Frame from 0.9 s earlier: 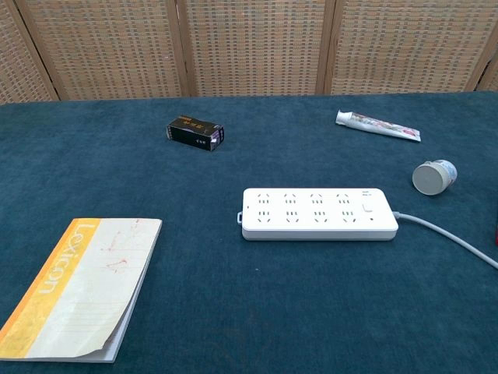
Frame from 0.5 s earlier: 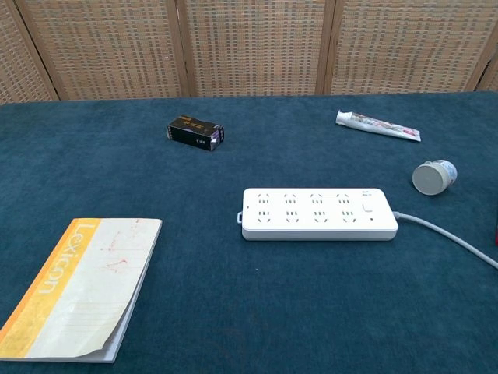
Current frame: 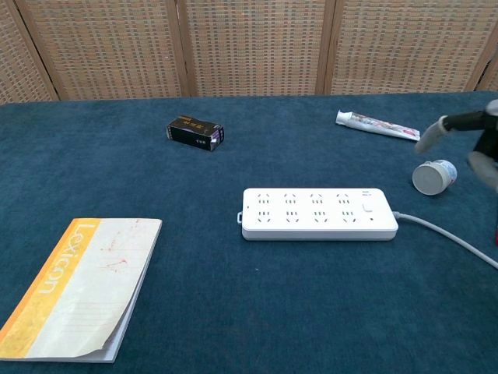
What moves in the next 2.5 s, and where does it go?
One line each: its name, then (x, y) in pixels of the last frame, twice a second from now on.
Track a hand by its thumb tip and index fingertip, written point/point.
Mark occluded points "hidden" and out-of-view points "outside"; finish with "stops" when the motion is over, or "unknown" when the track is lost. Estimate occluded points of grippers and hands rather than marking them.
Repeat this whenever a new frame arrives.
robot hand: (472, 156)/(418, 150) (409, 188)/(373, 187) (395, 208)/(364, 210) (390, 199)/(363, 203) (390, 202)/(364, 207) (386, 177)/(357, 182)

